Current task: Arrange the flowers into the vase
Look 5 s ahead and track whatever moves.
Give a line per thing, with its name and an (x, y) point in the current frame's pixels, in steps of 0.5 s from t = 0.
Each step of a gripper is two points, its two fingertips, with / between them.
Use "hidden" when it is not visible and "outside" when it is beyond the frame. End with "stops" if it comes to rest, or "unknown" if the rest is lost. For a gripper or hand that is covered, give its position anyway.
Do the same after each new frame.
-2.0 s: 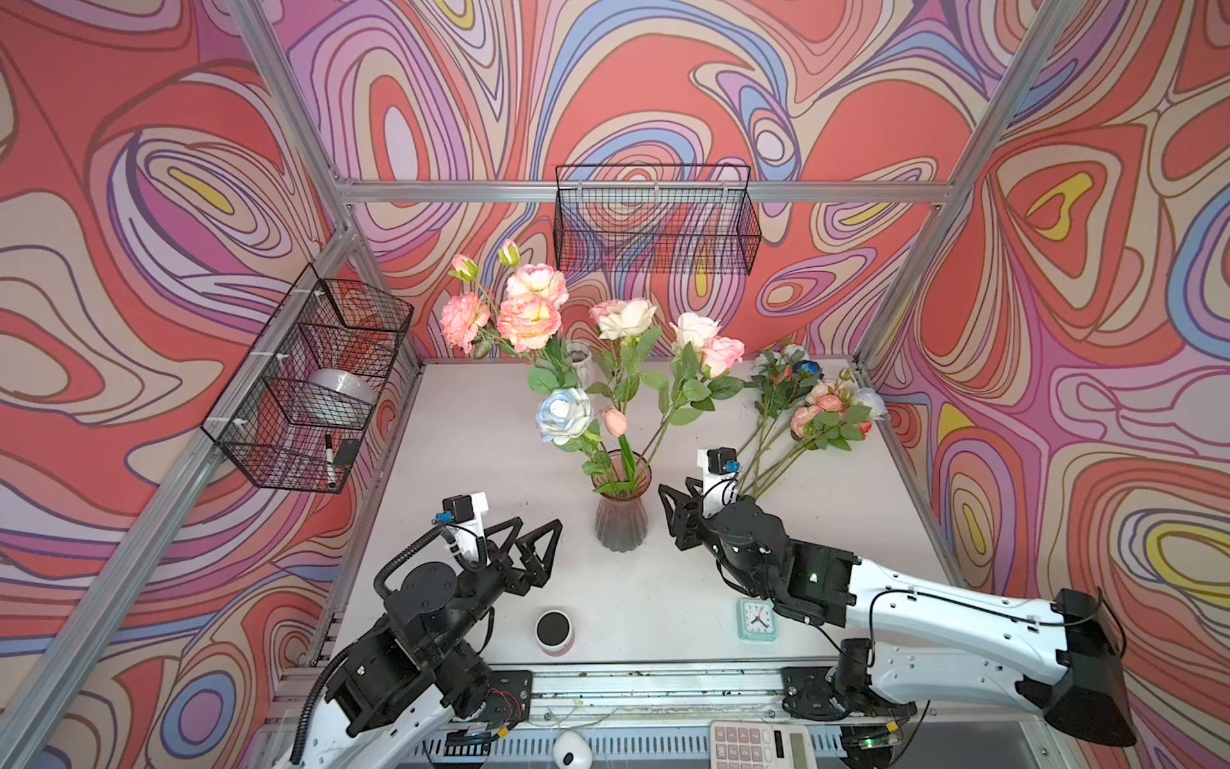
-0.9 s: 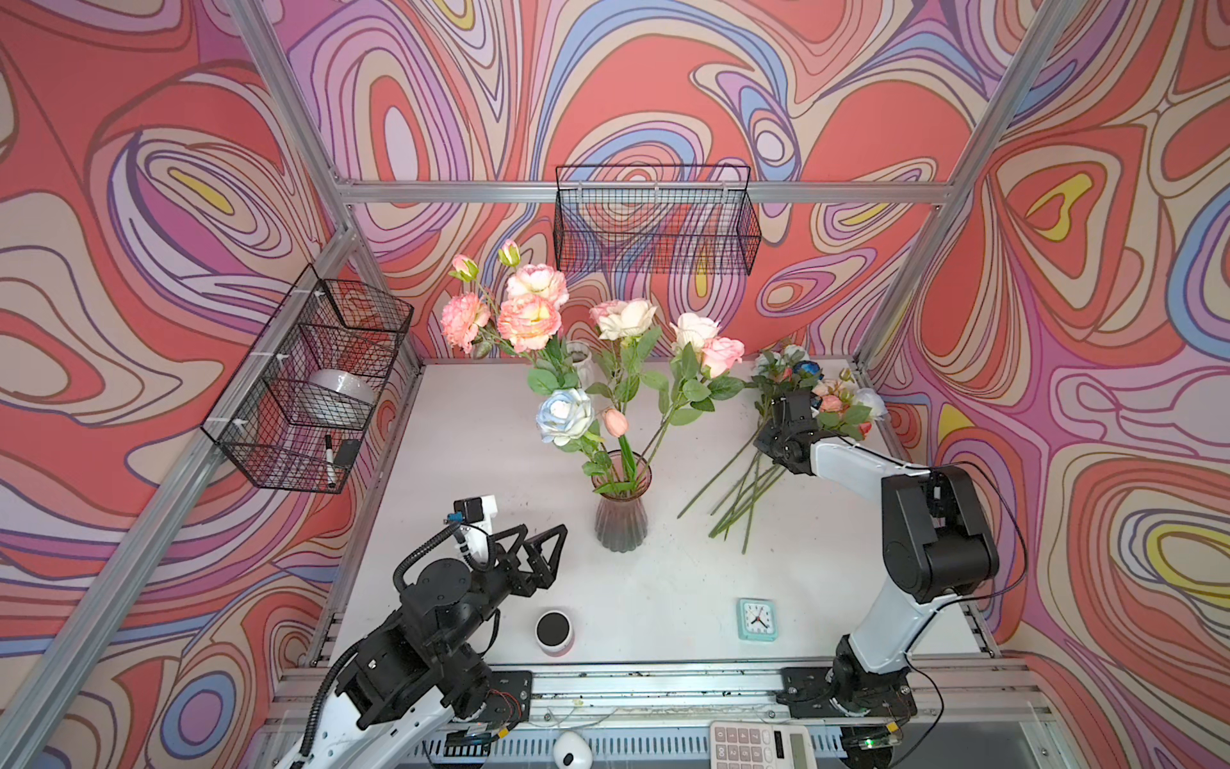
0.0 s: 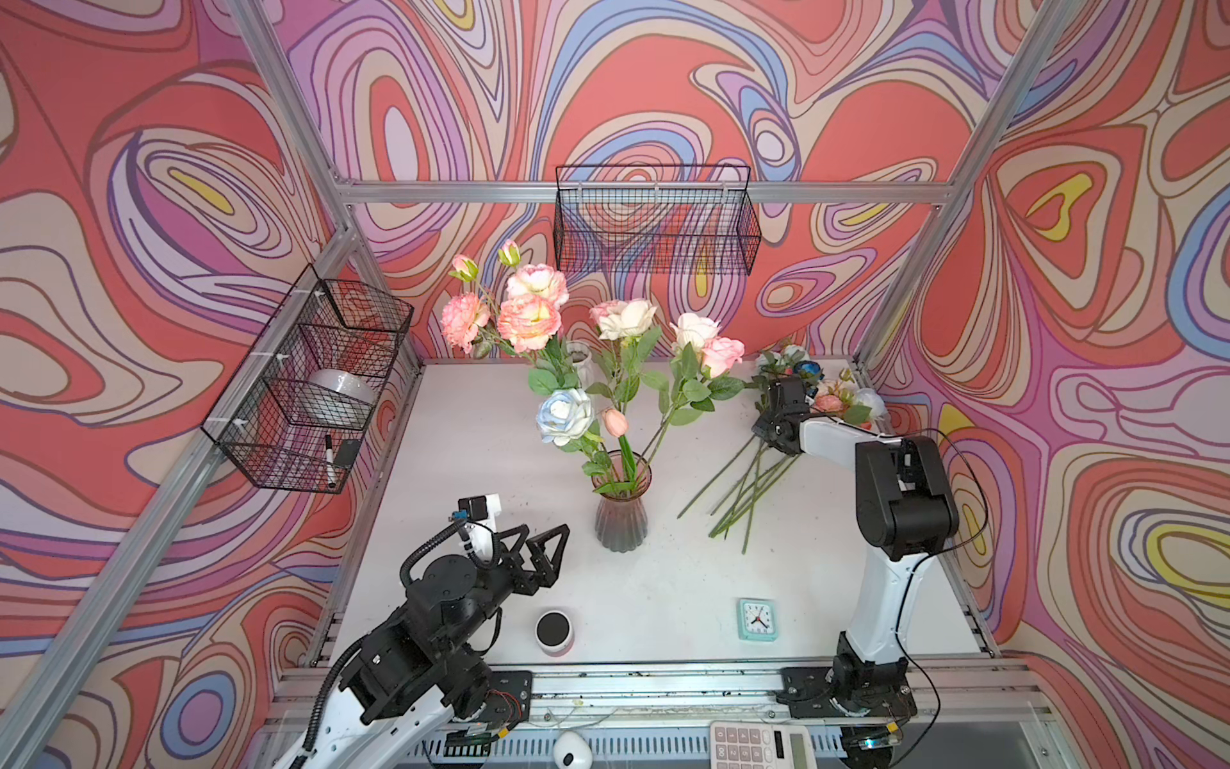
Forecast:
dark blue rose with stem: (782, 417) (782, 417) (801, 390) (812, 346) (766, 295) (680, 257) (640, 235) (611, 301) (607, 365) (620, 429) (600, 433)
robot's right gripper: (770, 429)/(775, 433) (771, 431)/(771, 431) (791, 411)/(791, 411) (790, 375)/(790, 375) (766, 358)/(766, 358) (637, 358)/(637, 358) (621, 340)/(621, 340) (605, 379)/(605, 379) (610, 432)/(610, 432) (610, 459)/(620, 452) (615, 464)/(625, 457)

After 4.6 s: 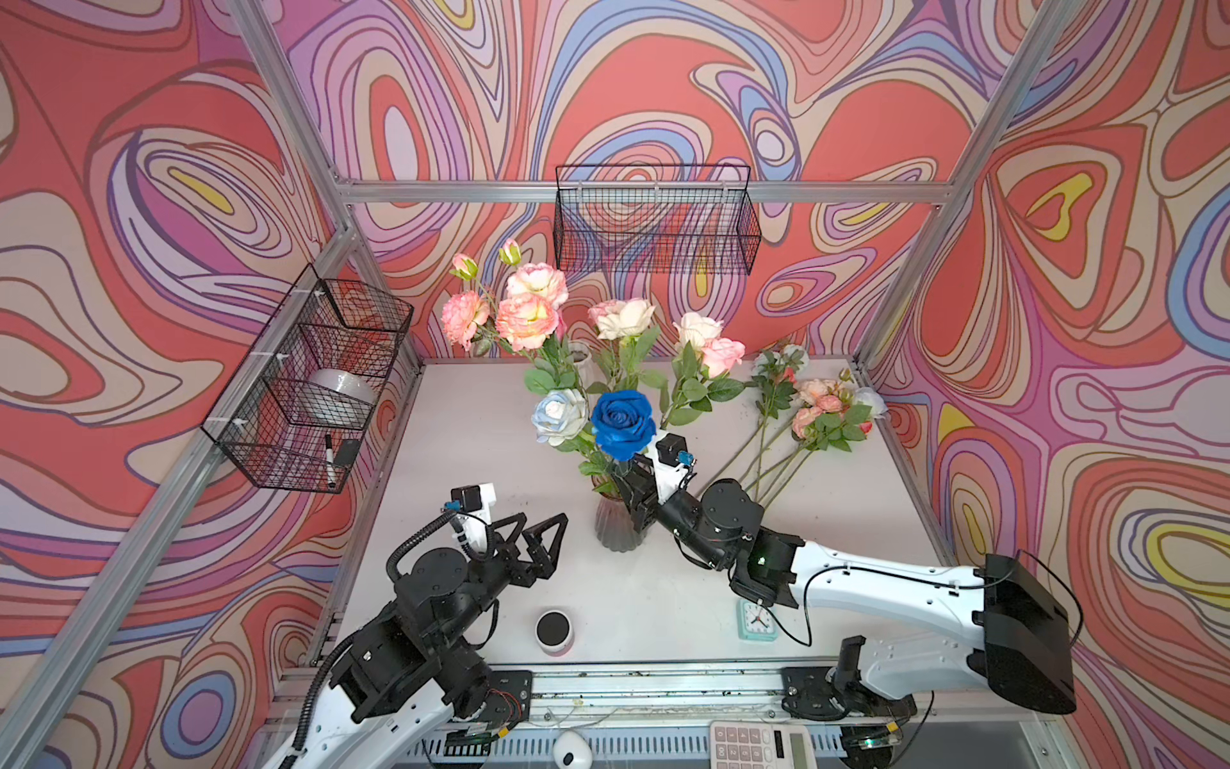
dark blue rose with stem: (623, 442) (595, 430) (573, 421) (581, 410) (595, 393) (593, 393) (587, 398) stops
robot's left gripper: (526, 515)/(565, 517) (526, 514)/(565, 516) (526, 514)/(564, 516) (526, 515)/(564, 517) (525, 515)/(563, 517) (526, 516)/(563, 517) (528, 516)/(567, 517) (532, 526)/(570, 522) (538, 528)/(571, 516) (571, 529)/(596, 519) (578, 524)/(602, 514)
robot's right gripper: (608, 464)/(621, 455) (613, 460)/(627, 451) (608, 465)/(622, 454) (605, 458)/(605, 458) (613, 450)/(613, 450) (606, 457)/(619, 449) (612, 468)/(636, 451) (640, 530)/(671, 507) (630, 554)/(659, 537) (628, 561)/(656, 548) (624, 555)/(651, 545)

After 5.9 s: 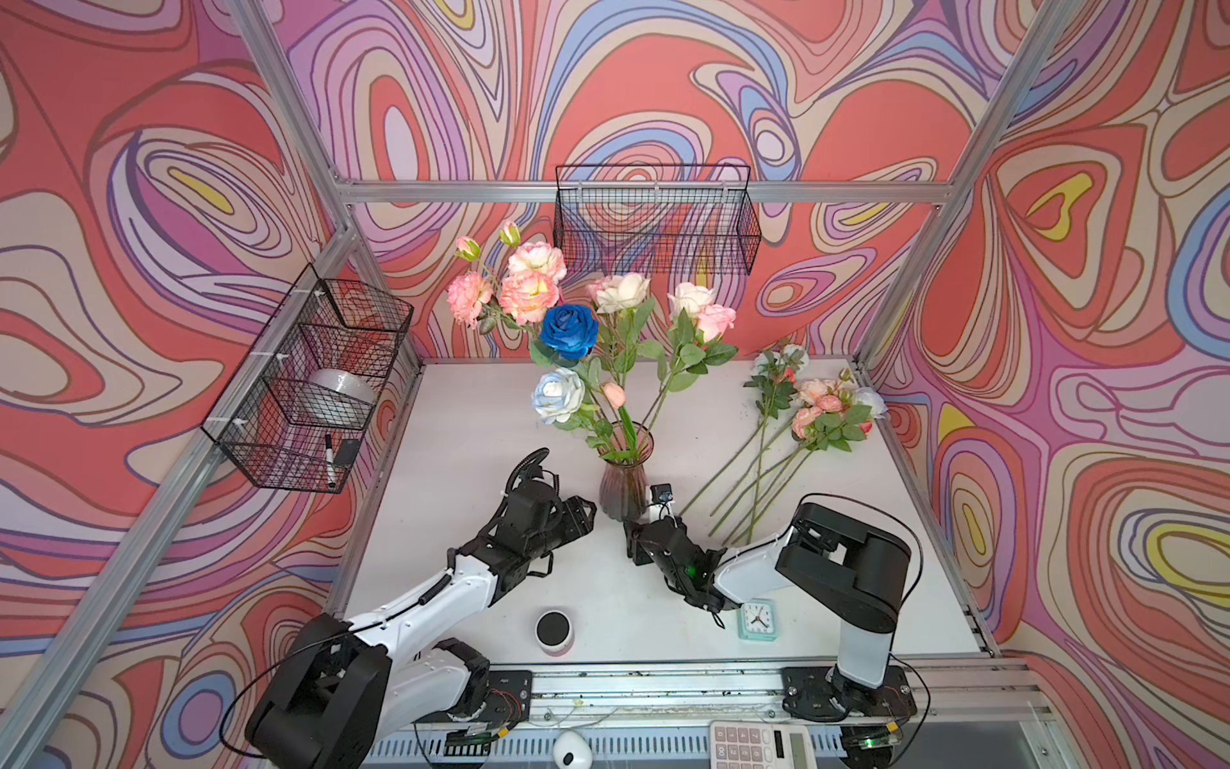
dark blue rose with stem: (586, 375) (584, 359) (581, 343) (580, 340) (580, 340) (588, 336) (600, 335) stops
dark ribbed glass vase with flowers: (625, 475) (620, 456) (616, 436) (615, 433) (615, 432) (626, 420) (635, 409) stops
robot's left gripper: (569, 518)/(595, 506) (557, 526)/(582, 514) (549, 533)/(575, 521) (544, 536)/(571, 523) (539, 541)/(567, 527) (538, 542)/(566, 528) (538, 543)/(567, 530) (530, 519)/(557, 502) (524, 425)/(548, 406) (540, 361)/(561, 346) (553, 361)/(572, 352)
robot's right gripper: (625, 522)/(653, 517) (628, 495)/(655, 494) (624, 478)/(652, 478) (588, 518)/(613, 510) (566, 497)/(590, 488) (583, 474)/(609, 469) (609, 454)/(635, 453) (603, 467)/(630, 464) (607, 486)/(632, 481) (622, 485)/(648, 480) (630, 491)/(657, 487)

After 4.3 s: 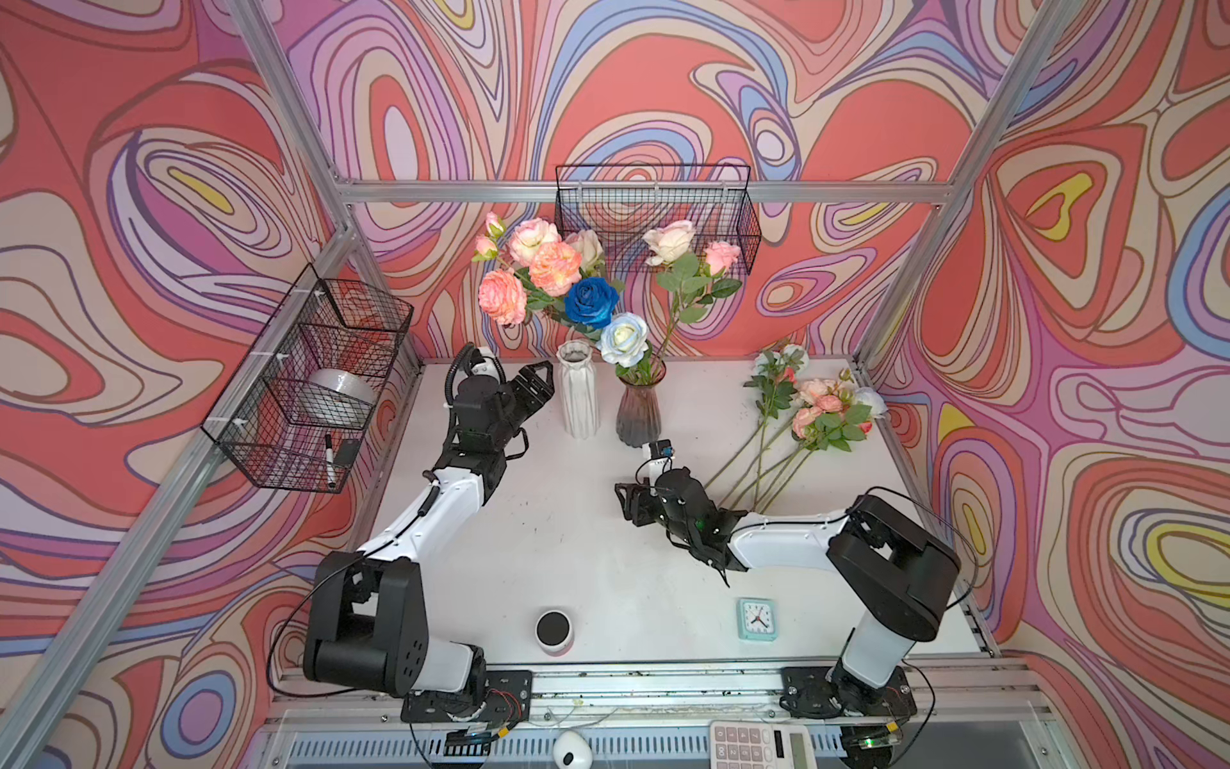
white ribbed vase: (578, 390) (578, 390) (577, 392) (574, 397) (571, 403) (567, 406) (566, 409) stops
robot's left gripper: (529, 382)/(551, 364) (546, 356)/(567, 343) (556, 361)/(570, 355) (552, 360)/(556, 358) (545, 372)/(554, 369) (542, 371)/(551, 369) (533, 380)/(540, 378) (537, 393)/(542, 391) (546, 403)/(551, 402) stops
robot's right gripper: (616, 487)/(642, 482) (628, 491)/(654, 487) (633, 492)/(659, 488) (635, 494)/(662, 490) (631, 490)/(658, 486) (629, 489)/(657, 485) (629, 490)/(657, 485) (629, 490)/(657, 485) (611, 487)/(639, 477) (554, 449)/(589, 429) (546, 427)/(589, 405)

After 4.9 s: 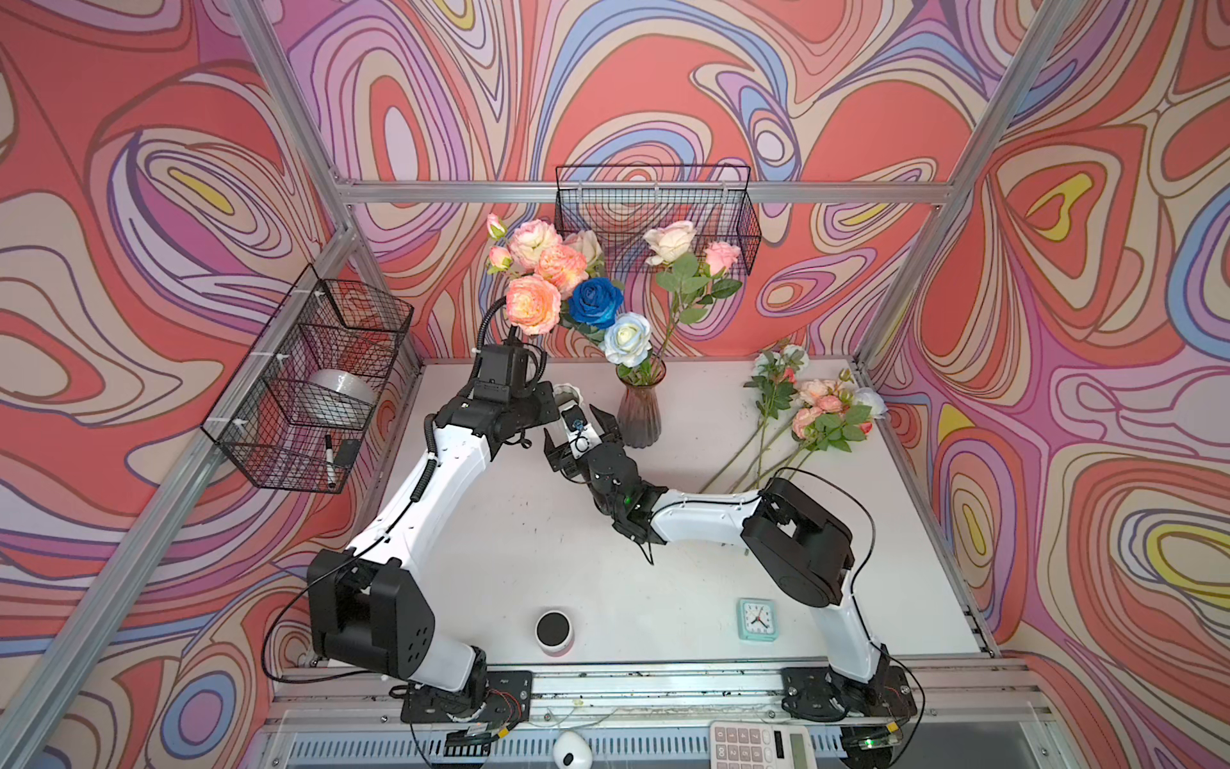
white ribbed vase: (571, 417) (572, 417) (577, 427) (593, 449) (618, 487) (634, 513) (644, 533) (639, 533) (638, 520) (642, 500) (643, 502)
robot's left gripper: (547, 402)/(552, 401) (549, 402)/(553, 401) (552, 408)/(556, 407) (553, 445)/(579, 438) (552, 471)/(584, 461) (555, 485)/(585, 476) (559, 503)/(586, 494) stops
robot's right gripper: (545, 429)/(588, 408) (548, 412)/(581, 396) (552, 417)/(581, 401) (557, 446)/(587, 427) (613, 481)/(644, 463) (633, 502)/(665, 486) (628, 517)/(668, 495) (614, 524)/(646, 501) (615, 507)/(647, 486) (618, 490)/(661, 467) (674, 432)/(712, 426)

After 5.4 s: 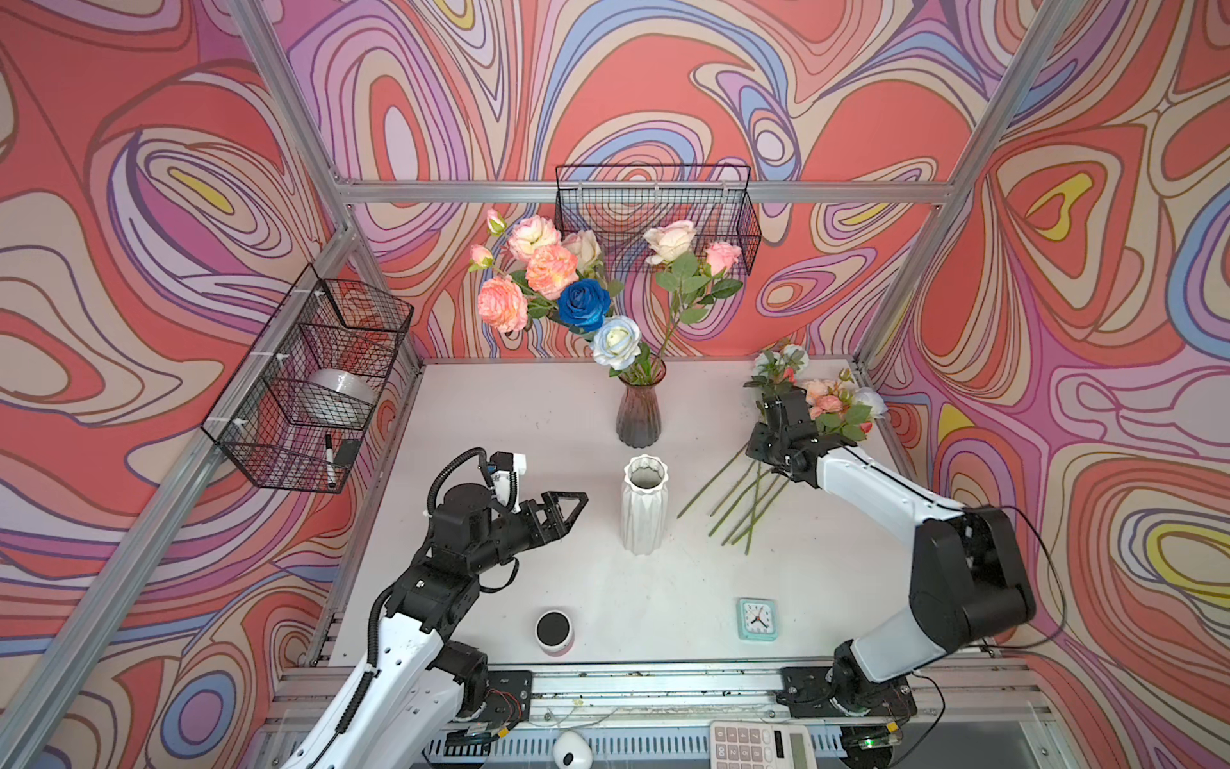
light blue flower spray: (773, 406) (772, 406) (774, 406) (787, 340) (751, 206) (639, 189) (621, 235) (625, 291) (628, 348) stops
robot's right gripper: (753, 439)/(777, 447) (755, 441)/(766, 445) (761, 445)/(761, 445) (765, 399)/(765, 399) (729, 352)/(729, 352) (625, 346)/(625, 346) (626, 370)/(626, 370) (642, 433)/(672, 422) (749, 437)/(769, 446) (787, 461)/(801, 470) (788, 469)/(797, 473)

